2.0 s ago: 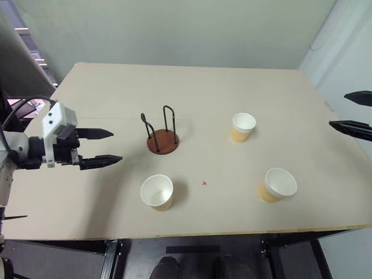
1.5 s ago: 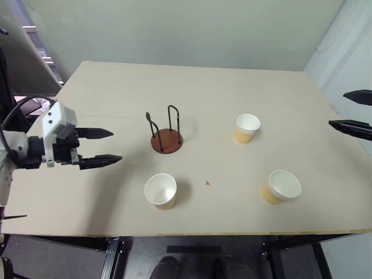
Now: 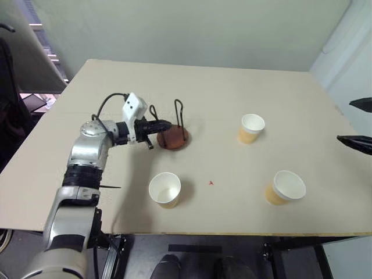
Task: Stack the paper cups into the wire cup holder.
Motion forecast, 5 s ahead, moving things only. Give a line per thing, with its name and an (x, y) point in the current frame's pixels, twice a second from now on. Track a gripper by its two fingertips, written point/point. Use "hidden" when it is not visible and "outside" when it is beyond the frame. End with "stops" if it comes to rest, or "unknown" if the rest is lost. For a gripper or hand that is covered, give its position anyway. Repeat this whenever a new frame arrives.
wire cup holder with wooden base: (171, 129) (210, 145) (212, 176) (214, 178) (215, 178) (216, 178) (214, 179) (213, 179) (211, 179) (208, 179) (206, 178)
yellow paper cup: (285, 188) (286, 187) (285, 187) (285, 187) (285, 188) (285, 188) (283, 188) (282, 187) (258, 170) (219, 144) (221, 151)
yellow paper cup: (252, 128) (252, 129) (251, 130) (251, 130) (251, 130) (251, 130) (249, 130) (247, 129) (245, 128) (242, 127) (239, 127)
yellow paper cup: (165, 190) (167, 189) (167, 190) (166, 190) (166, 191) (165, 191) (164, 192) (161, 193) (159, 194) (156, 195) (155, 194)
left gripper: (171, 123)/(171, 126) (213, 140)/(213, 142) (218, 169)/(219, 171) (216, 170)/(217, 180) (210, 166)/(212, 187) (205, 162)/(208, 193) (183, 153)/(186, 186) (156, 143)/(159, 177) (150, 141)/(153, 175) (149, 142)/(153, 175) (148, 148)/(152, 183)
right gripper: (349, 103)/(337, 137) (348, 103)/(335, 137) (345, 107)/(332, 140) (323, 128)/(316, 162) (298, 153)/(297, 188) (273, 179)/(278, 214) (274, 184)/(277, 212) (277, 188)/(276, 207) (262, 174)/(256, 187) (230, 145)/(221, 160) (228, 153)/(222, 166)

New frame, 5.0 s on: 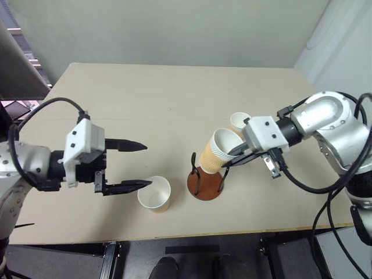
yellow paper cup: (221, 151) (210, 170) (212, 171) (211, 170) (209, 170) stops
yellow paper cup: (239, 127) (240, 127) (242, 127) (232, 137) (213, 154) (213, 151) (214, 152) (212, 163) (209, 166) stops
yellow paper cup: (155, 194) (155, 194) (156, 195) (155, 194) (153, 193) (151, 194) (152, 194) (154, 193) (152, 194) (152, 194) (158, 173)
left gripper: (148, 148)/(152, 183) (147, 148)/(152, 183) (145, 148)/(152, 183) (145, 149)/(152, 183) (146, 150)/(153, 184) (147, 150)/(154, 184) (148, 151)/(154, 184) (149, 153)/(154, 185) (158, 159)/(157, 189) (160, 173)/(161, 182) (165, 155)/(167, 159)
right gripper: (228, 153)/(222, 166) (223, 117)/(228, 142) (238, 121)/(239, 138) (235, 134)/(235, 147) (227, 151)/(224, 164) (224, 153)/(222, 163) (225, 144)/(228, 160) (230, 123)/(242, 157) (246, 118)/(260, 162) (253, 119)/(264, 165) (258, 116)/(266, 161)

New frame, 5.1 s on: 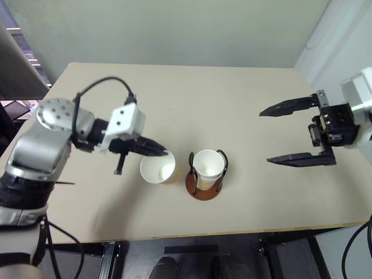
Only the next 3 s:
yellow paper cup: (160, 167) (192, 122) (210, 150) (209, 158) (210, 159) stops
left gripper: (166, 150)/(169, 154) (198, 101)/(201, 106) (221, 132)/(221, 136) (223, 144)/(220, 148) (182, 147)/(181, 160) (141, 150)/(142, 171) (114, 151)/(116, 177)
right gripper: (259, 115)/(267, 160) (267, 116)/(271, 160) (285, 121)/(284, 164) (290, 121)/(288, 164) (299, 125)/(296, 163) (307, 129)/(303, 161) (312, 129)/(307, 158)

